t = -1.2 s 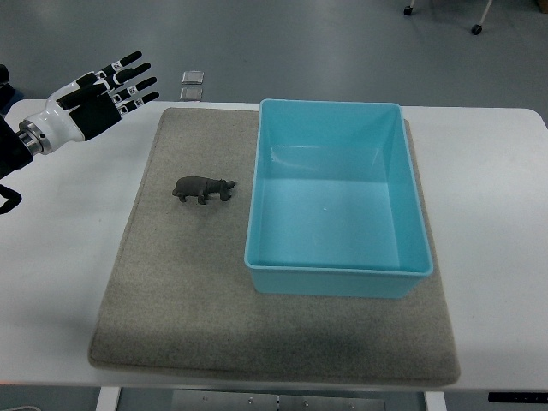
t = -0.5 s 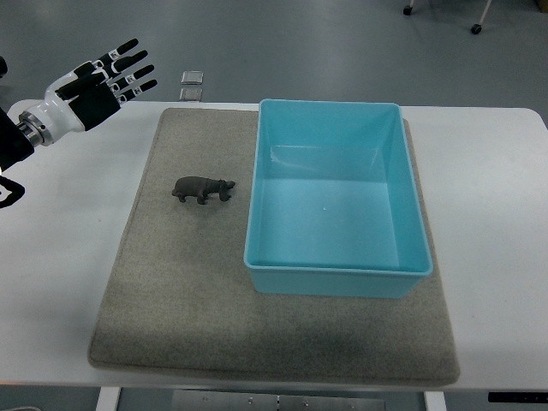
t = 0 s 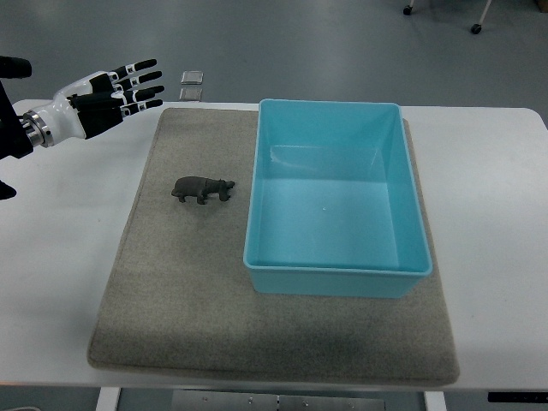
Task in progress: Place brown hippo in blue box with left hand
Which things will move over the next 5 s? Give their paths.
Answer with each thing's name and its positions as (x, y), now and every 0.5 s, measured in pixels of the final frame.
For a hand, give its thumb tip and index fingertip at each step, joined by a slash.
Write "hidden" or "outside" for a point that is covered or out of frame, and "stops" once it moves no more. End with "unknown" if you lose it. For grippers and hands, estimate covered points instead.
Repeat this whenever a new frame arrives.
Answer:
left five-fingered robot hand: (122, 102)/(156, 62) (143, 135)/(170, 84) (164, 168)/(185, 106) (172, 181)/(195, 122) (179, 193)/(205, 139) (187, 205)/(216, 155) (188, 202)/(213, 164) (190, 199)/(210, 174) (194, 199)/(213, 177) (199, 199)/(215, 179) (189, 191)/(206, 171)

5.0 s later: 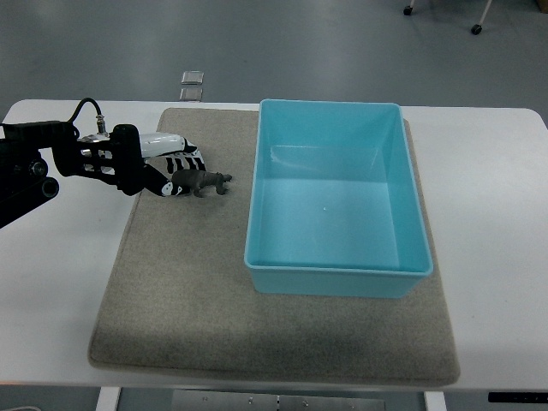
brown toy hippo: (200, 182) (237, 173) (275, 164) (313, 156) (313, 179) (313, 199) stops
left five-fingered robot hand: (188, 191)/(205, 171) (224, 182)/(244, 162) (260, 172)/(282, 154) (296, 163)/(319, 145) (299, 173)/(338, 128) (297, 173)/(344, 104) (245, 115)/(257, 43) (151, 102)/(174, 55) (101, 94)/(129, 62) (116, 88)/(145, 57) (122, 85)/(152, 54)

